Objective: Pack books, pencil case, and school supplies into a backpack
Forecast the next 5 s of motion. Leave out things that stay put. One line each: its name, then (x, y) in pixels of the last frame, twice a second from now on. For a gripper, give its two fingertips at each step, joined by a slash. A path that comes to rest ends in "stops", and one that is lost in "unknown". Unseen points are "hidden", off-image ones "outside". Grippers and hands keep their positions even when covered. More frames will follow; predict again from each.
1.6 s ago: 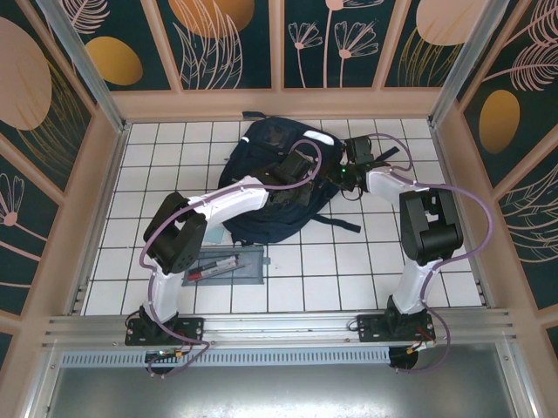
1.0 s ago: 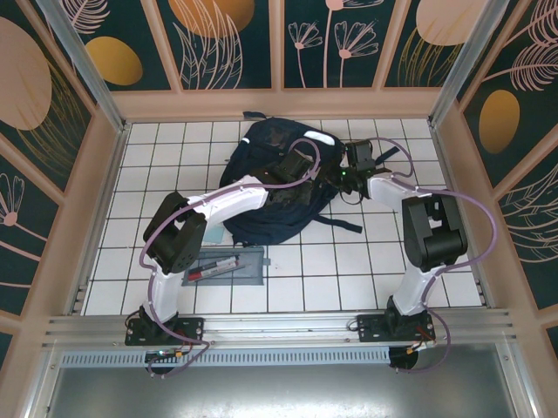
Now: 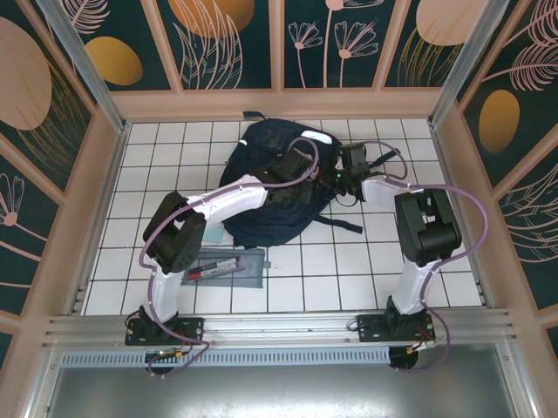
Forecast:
navy backpack: (278, 180) (285, 177) (292, 174) (299, 170) (296, 173) (290, 175) (286, 173) (283, 171) (287, 169) (291, 167) (296, 166)
left gripper: (306, 196)/(303, 199) (314, 182)/(312, 186) (322, 169)/(321, 173) (328, 157)/(328, 161) (323, 142)/(324, 146) (333, 123)/(334, 127) (328, 141)/(329, 145) (320, 154)/(321, 158) (299, 151)/(301, 155) (278, 167)/(279, 171) (265, 194)/(266, 198)
right gripper: (316, 176)/(316, 179) (317, 183)/(316, 186) (316, 189)/(315, 193) (318, 191)/(316, 194) (341, 179)/(340, 182) (346, 171)/(345, 175) (330, 183)/(330, 186) (316, 192)/(316, 196) (306, 196)/(306, 199) (300, 198)/(300, 201) (294, 195)/(294, 199)

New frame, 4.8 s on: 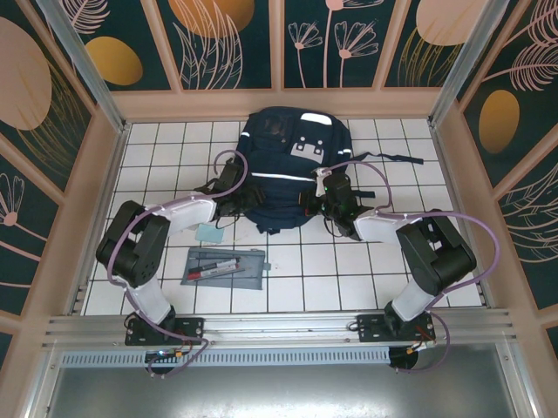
navy backpack: (292, 167) (301, 165) (309, 164) (311, 165) (309, 167) (314, 172) (317, 177) stops
left gripper: (264, 194)/(265, 198) (267, 195)/(268, 198) (270, 195)/(271, 198) (274, 192)/(275, 195) (279, 186)/(280, 190) (284, 173)/(286, 177) (284, 175)/(286, 178) (287, 171)/(289, 174) (296, 159)/(298, 163) (294, 189)/(294, 192) (291, 195)/(291, 198)
right gripper: (299, 198)/(299, 201) (285, 191)/(286, 195) (271, 184)/(273, 189) (275, 185)/(276, 190) (289, 192)/(289, 196) (308, 199)/(308, 203) (302, 208)/(302, 211) (284, 203)/(284, 207) (273, 192)/(272, 196) (310, 224)/(310, 227) (318, 211)/(316, 215)

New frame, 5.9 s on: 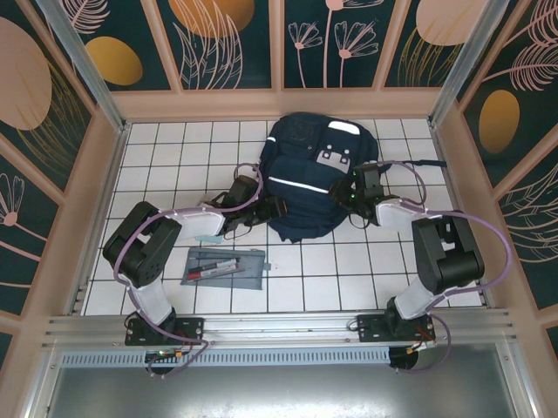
navy backpack: (316, 174) (308, 170) (304, 168) (307, 169) (307, 167) (308, 166) (310, 164) (311, 162) (311, 164) stops
left gripper: (286, 206)/(287, 209) (287, 196)/(287, 200) (286, 183)/(286, 186) (284, 187)/(284, 191) (289, 194)/(289, 197) (294, 200)/(294, 204) (296, 195)/(296, 199) (291, 195)/(290, 199) (287, 194)/(286, 198) stops
right gripper: (330, 189)/(329, 192) (329, 179)/(327, 182) (329, 160)/(327, 164) (335, 155)/(333, 159) (335, 152)/(333, 155) (336, 148)/(333, 152) (336, 145)/(333, 149) (336, 146)/(333, 150) (336, 150)/(334, 154) (337, 154)/(335, 158) (337, 159)/(335, 163)

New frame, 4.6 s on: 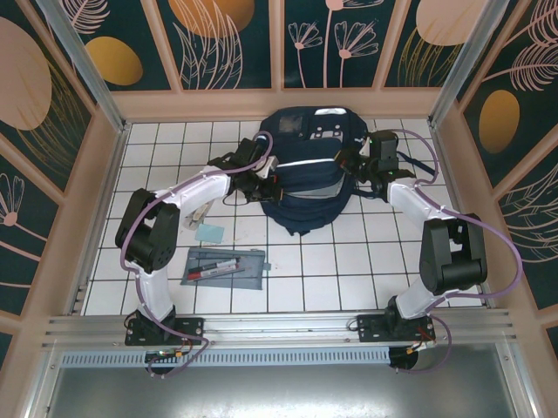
left gripper: (282, 193)/(281, 197) (283, 195)/(282, 198) (284, 196)/(283, 199) (298, 196)/(297, 200) (306, 197)/(306, 200) (301, 196)/(301, 200) (298, 196)/(298, 199) (303, 193)/(303, 197) (306, 197)/(306, 200) stops
right gripper: (337, 155)/(336, 159) (337, 161)/(335, 164) (337, 166)/(334, 170) (335, 188)/(332, 192) (335, 204)/(333, 207) (338, 204)/(336, 207) stops

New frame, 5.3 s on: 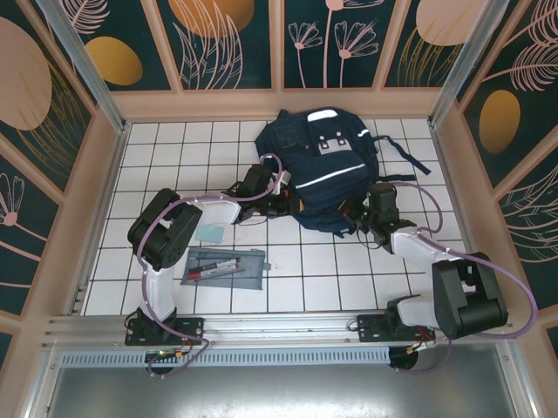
left gripper: (303, 204)/(303, 207) (287, 193)/(288, 196) (271, 182)/(272, 185) (280, 185)/(282, 189) (296, 192)/(297, 196) (304, 199)/(305, 202) (296, 197)/(296, 200) (283, 187)/(283, 191) (283, 184)/(283, 187) (294, 185)/(294, 189) (304, 183)/(304, 186)
right gripper: (343, 204)/(340, 207) (345, 203)/(343, 207) (348, 203)/(346, 206) (349, 203)/(346, 206) (349, 202)/(346, 206) (349, 202)/(346, 206) (349, 202)/(346, 206) (351, 202)/(348, 206) (355, 192)/(353, 196) (350, 179)/(351, 189) (328, 181)/(339, 205)

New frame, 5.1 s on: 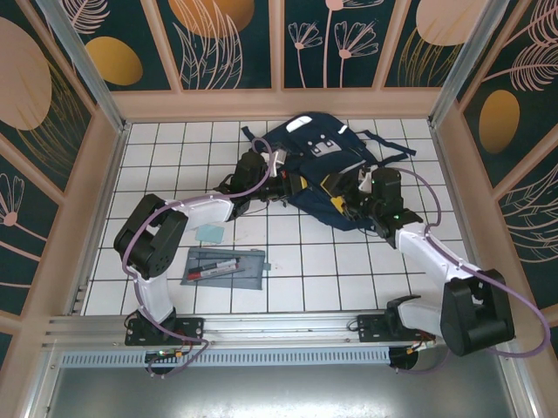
blue mesh pencil case with markers: (224, 268) (224, 268) (224, 268) (224, 268) (224, 268) (224, 268) (224, 268) (225, 256) (237, 236) (284, 198) (284, 218)
left gripper: (306, 182)/(306, 185) (306, 181)/(306, 185) (301, 185)/(301, 188) (296, 186)/(296, 190) (282, 182)/(283, 186) (255, 170)/(257, 174) (231, 199)/(233, 203) (232, 195)/(234, 199) (235, 190)/(238, 195) (254, 187)/(253, 195) (276, 191)/(262, 213)
right gripper: (323, 181)/(337, 208) (324, 191)/(337, 217) (323, 187)/(335, 213) (326, 189)/(333, 207) (323, 186)/(332, 202) (312, 175)/(331, 198) (257, 235)/(258, 240) (259, 232)/(260, 237) (270, 223)/(270, 227) (308, 199)/(308, 203) (304, 215)/(304, 219)

